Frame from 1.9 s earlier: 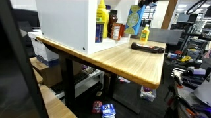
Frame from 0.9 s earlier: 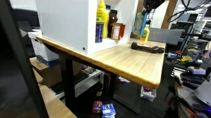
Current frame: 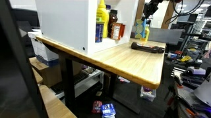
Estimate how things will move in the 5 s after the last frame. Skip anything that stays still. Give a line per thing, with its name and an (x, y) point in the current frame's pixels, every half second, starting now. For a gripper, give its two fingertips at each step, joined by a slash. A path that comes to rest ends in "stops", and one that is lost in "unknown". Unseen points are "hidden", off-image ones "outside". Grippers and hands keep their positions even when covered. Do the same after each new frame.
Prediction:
blue box with yellow circles: (140, 29) (140, 32) stops
gripper: (144, 21)/(142, 21) (143, 25)/(142, 25) (144, 25)/(143, 24) (143, 25)/(142, 25) (143, 25)/(140, 25) (145, 20)/(140, 19) (158, 18)/(149, 16) (164, 25)/(154, 24) (161, 41)/(155, 43) (158, 46)/(157, 49) (158, 47)/(159, 49)

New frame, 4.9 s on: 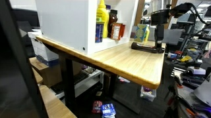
dark brown syrup bottle with red label: (147, 48) (147, 48) (147, 48) (147, 48) (147, 48) (147, 48) (146, 48) (142, 48) (137, 48) (135, 48) (134, 49)
gripper: (157, 46)/(158, 49) (161, 51)/(164, 53) (158, 51)/(162, 53) (154, 47)/(157, 49) (153, 46)/(156, 49) (154, 47)/(155, 49) (152, 46)/(153, 47) (147, 46)/(147, 46) (140, 46)/(140, 46) (139, 45)/(140, 46) (140, 39)/(141, 39)

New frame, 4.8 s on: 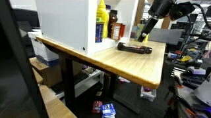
dark brown syrup bottle with red label: (134, 49) (134, 49) (134, 49) (134, 49) (134, 49) (134, 49) (133, 48) (134, 48) (134, 47) (141, 45) (145, 39)
gripper: (139, 42)/(140, 42) (142, 39)/(143, 38) (147, 43)/(150, 42) (149, 45)/(153, 45) (149, 48)/(152, 49) (147, 51)/(150, 53) (145, 52)/(147, 54) (145, 54)/(146, 55) (146, 52)/(147, 53) (154, 47)/(155, 49) (159, 39)/(160, 42)

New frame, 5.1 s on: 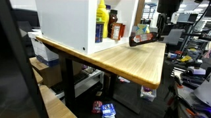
dark brown syrup bottle with red label: (145, 39) (145, 33) (145, 28) (147, 25) (151, 26) (154, 27) (157, 27) (157, 29) (157, 31) stops
gripper: (159, 37)/(160, 41) (157, 27)/(157, 32) (158, 22)/(159, 26) (163, 14)/(164, 18) (167, 13)/(168, 17) (169, 13)/(171, 18) (170, 13)/(173, 17) (167, 14)/(171, 18) (166, 17)/(171, 20) stops

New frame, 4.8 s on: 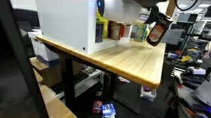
dark brown syrup bottle with red label: (158, 32) (158, 32) (158, 32) (158, 32) (158, 33) (158, 35) (157, 36) (156, 36) stops
gripper: (166, 17)/(171, 21) (166, 17)/(171, 21) (166, 17)/(171, 21) (166, 18)/(171, 21) (166, 18)/(171, 21) (166, 20)/(171, 23) (163, 21)/(169, 23) (159, 21)/(165, 23) stops

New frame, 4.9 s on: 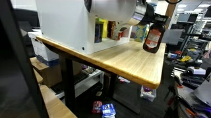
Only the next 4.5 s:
gripper: (159, 21)/(165, 22) (159, 21)/(165, 22) (158, 21)/(167, 23) (155, 21)/(171, 25) (155, 18)/(174, 22) (157, 12)/(175, 16) (155, 12)/(172, 16) (159, 9)/(175, 10) (165, 6)/(181, 2) (162, 11)/(176, 5)

